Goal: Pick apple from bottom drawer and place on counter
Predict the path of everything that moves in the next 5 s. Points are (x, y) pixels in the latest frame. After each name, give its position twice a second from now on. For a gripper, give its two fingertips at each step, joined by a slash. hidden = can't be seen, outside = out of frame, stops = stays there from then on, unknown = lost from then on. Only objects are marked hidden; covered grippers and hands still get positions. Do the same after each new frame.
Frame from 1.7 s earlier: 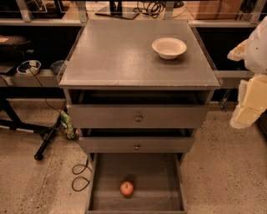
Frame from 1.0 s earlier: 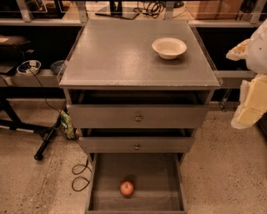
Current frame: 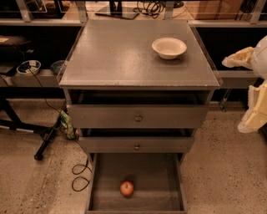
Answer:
white gripper with yellow fingers: (223, 62)/(239, 129) (216, 71)/(227, 136) (209, 80)/(215, 143) (205, 87)/(207, 148) (206, 89)/(208, 150) (208, 99)/(205, 161) (202, 111)/(197, 171) (195, 122)/(190, 179) (194, 126)/(188, 181) (192, 129)/(185, 182) (178, 137)/(173, 186)

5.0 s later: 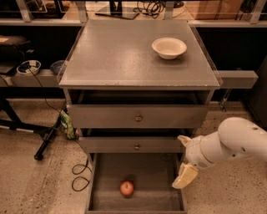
white gripper with yellow fingers: (178, 137)/(173, 186) (180, 138)/(174, 187) (176, 141)/(170, 188) (170, 144)/(164, 190) (164, 147)/(157, 193) (163, 148)/(155, 192) (157, 149)/(150, 192) (151, 150)/(146, 191) (149, 151)/(144, 191) (147, 154)/(141, 193) (145, 157)/(139, 195)

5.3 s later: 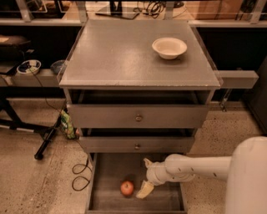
white gripper with yellow fingers: (144, 159)/(137, 197) (143, 163)/(136, 199) (142, 166)/(135, 202) (139, 169)/(132, 204) (136, 170)/(129, 204) (134, 169)/(127, 201) (133, 169)/(125, 203) (132, 176)/(124, 211) (131, 175)/(123, 209) (131, 170)/(122, 200) (131, 168)/(122, 198)

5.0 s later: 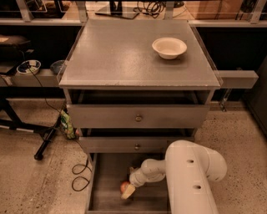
red apple: (127, 189) (127, 188) (128, 184) (128, 184) (128, 184) (128, 184) (128, 184) (131, 184) (135, 183) (135, 181) (136, 179)
white gripper with yellow fingers: (131, 168)/(122, 198) (129, 171)/(123, 195) (126, 175)/(123, 190) (126, 175)/(123, 191) (126, 176)/(123, 191) (125, 176)/(123, 191) (125, 176)/(124, 191) (127, 176)/(128, 192) (130, 175)/(133, 193) (130, 173)/(133, 191) (130, 170)/(134, 189)

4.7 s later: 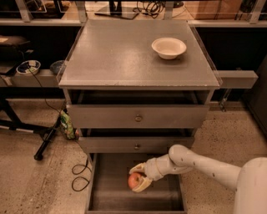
red apple: (135, 181) (136, 178) (136, 175) (136, 172) (136, 162) (136, 150) (136, 137) (139, 124) (140, 119) (140, 112) (139, 97)
white gripper with yellow fingers: (129, 172)/(133, 191) (130, 169)/(134, 189) (130, 166)/(134, 186) (129, 162)/(133, 184) (129, 152)/(133, 174) (129, 139)/(133, 162) (129, 127)/(133, 150) (131, 113)/(135, 137) (131, 108)/(136, 132) (131, 100)/(136, 125) (129, 84)/(135, 111)

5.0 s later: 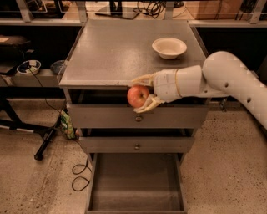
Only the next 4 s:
red apple: (139, 97) (138, 85) (136, 78) (133, 75) (132, 75) (127, 64) (123, 57) (122, 54) (121, 53)
white gripper with yellow fingers: (129, 84)/(135, 111) (129, 71)/(134, 99) (126, 62)/(131, 93) (123, 59)/(129, 91) (122, 59)/(127, 91) (118, 50)/(123, 79) (115, 44)/(121, 71) (114, 41)/(120, 67) (113, 41)/(120, 67)

